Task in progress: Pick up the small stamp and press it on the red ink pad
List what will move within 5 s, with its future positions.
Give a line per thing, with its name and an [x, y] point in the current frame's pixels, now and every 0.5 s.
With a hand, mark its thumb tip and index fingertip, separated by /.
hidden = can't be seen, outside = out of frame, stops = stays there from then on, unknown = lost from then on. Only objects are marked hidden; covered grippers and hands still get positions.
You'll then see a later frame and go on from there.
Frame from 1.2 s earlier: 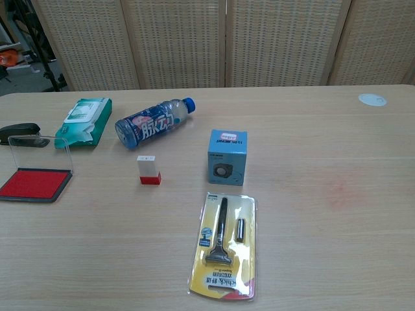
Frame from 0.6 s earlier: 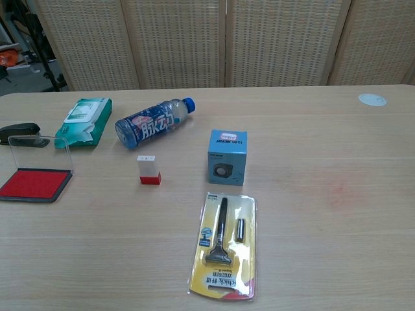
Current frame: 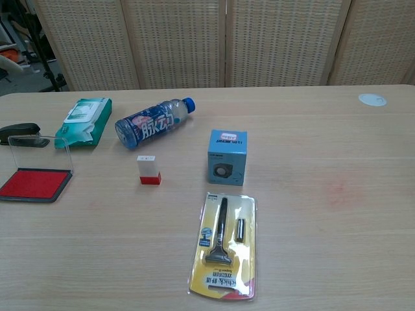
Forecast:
small white and red stamp: [149, 170] [149, 170] [149, 170] [149, 170] [149, 170] [149, 170] [149, 170] [150, 168] [134, 154] [83, 134] [25, 151]
five-fingered robot hand: [0, 120]/[22, 72] [93, 147]/[111, 113] [133, 151]/[144, 128] [143, 157]/[150, 141] [145, 162]/[151, 148] [145, 163]/[150, 151] [147, 164]/[150, 154] [146, 161]/[149, 152] [128, 147]/[133, 139] [74, 125]/[80, 117] [18, 143]/[20, 134]

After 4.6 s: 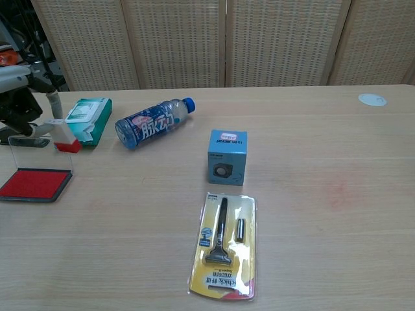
small white and red stamp: [64, 136] [15, 154] [20, 161] [24, 170] [25, 174] [26, 175] [23, 163] [52, 167] [71, 172] [78, 180] [80, 186]
five-fingered robot hand: [53, 127]/[59, 119] [9, 146]/[10, 138] [10, 153]/[15, 145] [14, 162]/[20, 155] [18, 169]/[23, 160] [20, 172]/[25, 161] [15, 161]/[20, 152] [43, 164]/[50, 155] [63, 168]/[71, 159] [70, 175]/[78, 167] [73, 181]/[80, 172]

